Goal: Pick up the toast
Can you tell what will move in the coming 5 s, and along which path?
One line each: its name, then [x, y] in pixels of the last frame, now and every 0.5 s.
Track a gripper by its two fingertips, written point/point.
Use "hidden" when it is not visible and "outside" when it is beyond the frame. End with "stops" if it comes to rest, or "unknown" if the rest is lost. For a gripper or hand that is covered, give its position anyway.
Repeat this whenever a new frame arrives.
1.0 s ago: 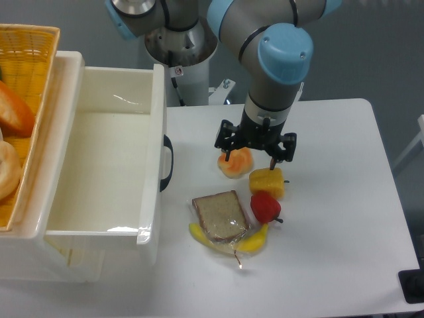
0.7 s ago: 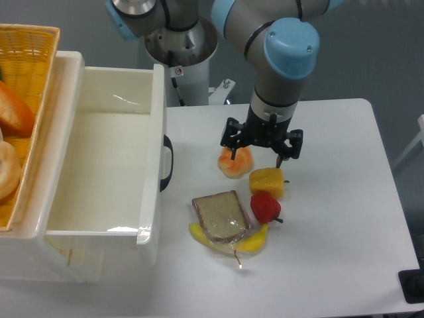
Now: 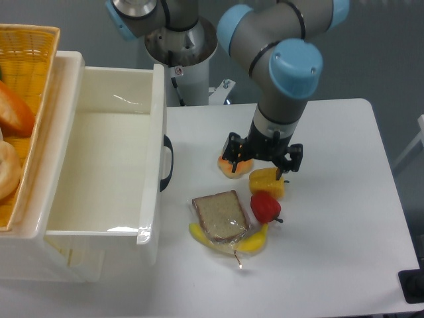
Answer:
gripper: [276, 176]/[235, 168] [272, 190]/[233, 183] [261, 205]/[225, 189] [268, 221]/[234, 203] [266, 228]/[234, 211] [263, 232]/[233, 213] [254, 240]/[226, 219] [253, 236]/[225, 216] [248, 235]/[220, 214] stops

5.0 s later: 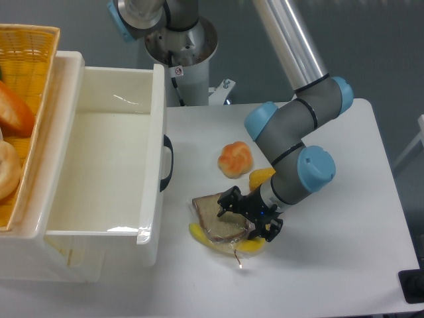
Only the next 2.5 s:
toast slice in clear bag: [221, 217] [219, 217] [217, 217] [223, 197] [229, 177] [235, 157]
gripper: [249, 236]/[221, 215] [244, 234]/[224, 218] [236, 229]/[229, 223] [238, 211]/[231, 206] [239, 169]/[233, 164] [252, 153]/[244, 148]

